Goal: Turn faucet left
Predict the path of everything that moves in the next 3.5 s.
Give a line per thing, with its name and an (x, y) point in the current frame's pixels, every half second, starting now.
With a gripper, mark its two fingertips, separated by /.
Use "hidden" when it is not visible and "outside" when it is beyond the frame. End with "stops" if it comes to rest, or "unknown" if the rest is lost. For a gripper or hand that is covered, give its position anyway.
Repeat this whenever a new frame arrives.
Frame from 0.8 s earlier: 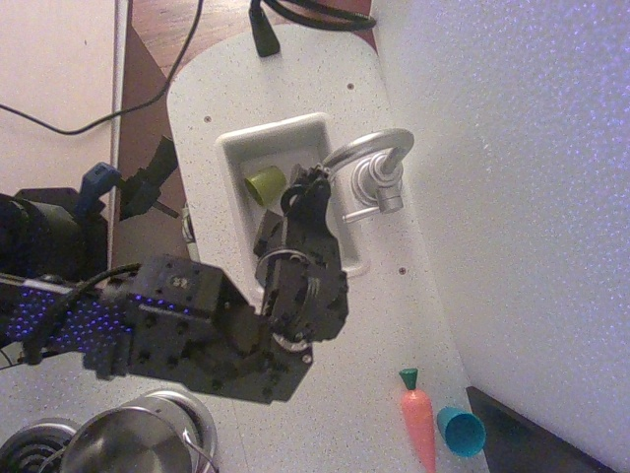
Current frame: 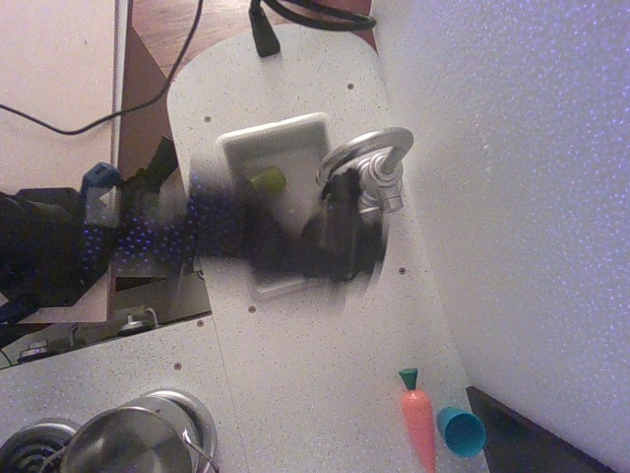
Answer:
silver faucet: (371, 169) (375, 161) (380, 153) (384, 145) stops
black robot gripper: (339, 177)/(352, 172) (350, 152)/(355, 152) (361, 127)/(357, 132) (373, 102)/(359, 111) (360, 133)/(344, 162) (340, 178)/(325, 231) (329, 205)/(313, 272) (330, 206)/(314, 273)

